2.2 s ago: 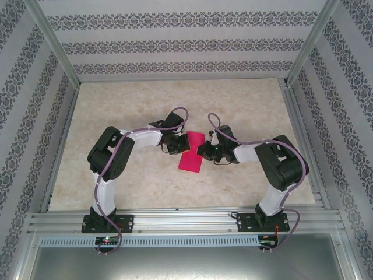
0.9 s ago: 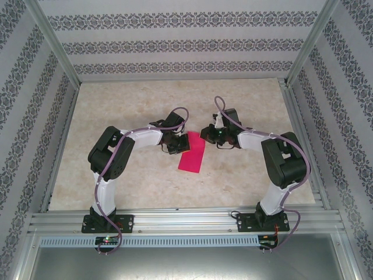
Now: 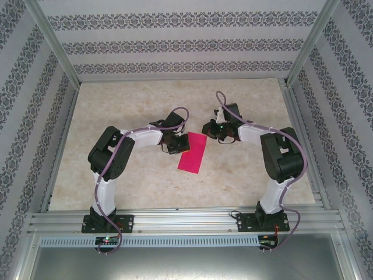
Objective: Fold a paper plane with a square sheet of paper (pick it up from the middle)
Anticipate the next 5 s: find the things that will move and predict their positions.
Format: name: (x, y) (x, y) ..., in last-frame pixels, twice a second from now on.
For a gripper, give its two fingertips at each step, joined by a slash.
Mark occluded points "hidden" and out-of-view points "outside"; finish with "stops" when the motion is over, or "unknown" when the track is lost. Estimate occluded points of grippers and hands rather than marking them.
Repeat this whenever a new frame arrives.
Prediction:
robot's right gripper: (202, 132)/(202, 132) (202, 138)/(202, 138) (203, 133)/(203, 133) (204, 137)/(204, 137) (202, 137)/(202, 137) (203, 137)/(203, 137) (196, 155)/(196, 155) (196, 167)/(196, 167) (192, 169)/(193, 169) (197, 167)/(197, 167) (201, 138)/(202, 139)

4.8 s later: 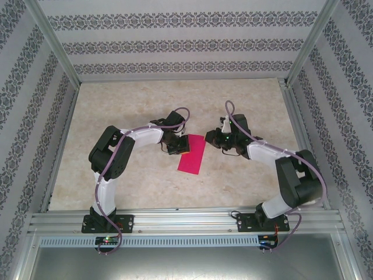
robot's left gripper: (188, 152)/(188, 152) (187, 153)/(188, 152) (188, 152)/(188, 152) (187, 152)/(188, 152) (187, 152)/(188, 152) (187, 153)/(188, 152) (187, 153)/(188, 153) (188, 153)/(189, 153) (183, 145)/(185, 144) (177, 147)/(180, 146) (174, 148)/(181, 145)
robot's right gripper: (204, 139)/(205, 139) (201, 144)/(202, 144) (202, 138)/(202, 139) (203, 138)/(203, 138) (201, 134)/(201, 134) (199, 149)/(199, 149) (197, 149)/(198, 149) (198, 155)/(199, 156) (196, 164)/(197, 165) (193, 164)/(194, 164) (201, 151)/(204, 152)

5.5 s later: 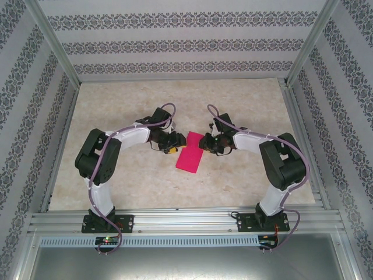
robot's left gripper: (177, 150)/(185, 146) (180, 150)/(188, 146) (181, 151)/(189, 147) (180, 152)/(188, 149) (182, 152)/(188, 149) (180, 152)/(188, 149) (180, 152)/(188, 149) (182, 152)/(189, 149) (184, 152)/(191, 148) (188, 147)/(195, 144) (187, 152)/(191, 149)

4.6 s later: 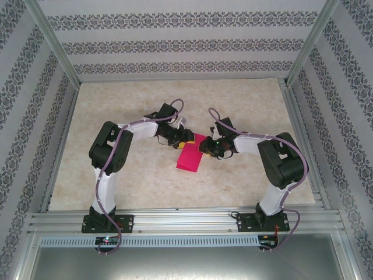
robot's left gripper: (188, 146)/(195, 142) (187, 152)/(190, 150) (187, 151)/(189, 150) (187, 151)/(189, 150) (187, 151)/(189, 150) (185, 151)/(189, 149) (172, 151)/(179, 148) (184, 164)/(187, 163) (178, 160)/(188, 155) (186, 154)/(192, 150) (189, 151)/(190, 150)
robot's right gripper: (200, 150)/(203, 152) (199, 145)/(204, 147) (185, 163)/(193, 159) (175, 169)/(186, 160) (179, 165)/(184, 161) (185, 162)/(185, 162) (194, 159)/(194, 159) (197, 156)/(197, 156) (197, 157)/(197, 157) (193, 159)/(193, 159) (191, 163)/(199, 158)

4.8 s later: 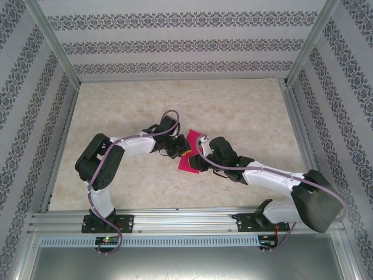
robot's left gripper: (189, 152)/(190, 151) (190, 151)/(191, 150) (190, 151)/(191, 150) (190, 151)/(191, 150) (184, 154)/(190, 150) (180, 158)/(183, 156) (188, 165)/(190, 164) (185, 168)/(186, 168) (180, 167)/(181, 167) stops
robot's right gripper: (189, 160)/(193, 158) (184, 170)/(194, 162) (183, 163)/(192, 156) (188, 159)/(189, 159) (194, 159)/(194, 159) (196, 156)/(196, 156) (200, 158)/(200, 158) (199, 157)/(199, 157) stops

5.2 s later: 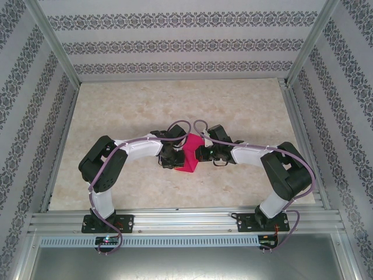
robot's left gripper: (179, 167)/(181, 167) (179, 167)/(181, 167) (179, 167)/(181, 167) (179, 167)/(181, 166) (179, 166)/(181, 166) (179, 166)/(181, 166) (179, 167)/(181, 166) (180, 163)/(182, 163) (189, 153)/(189, 152) (190, 155)/(190, 155) (188, 156)/(189, 156)

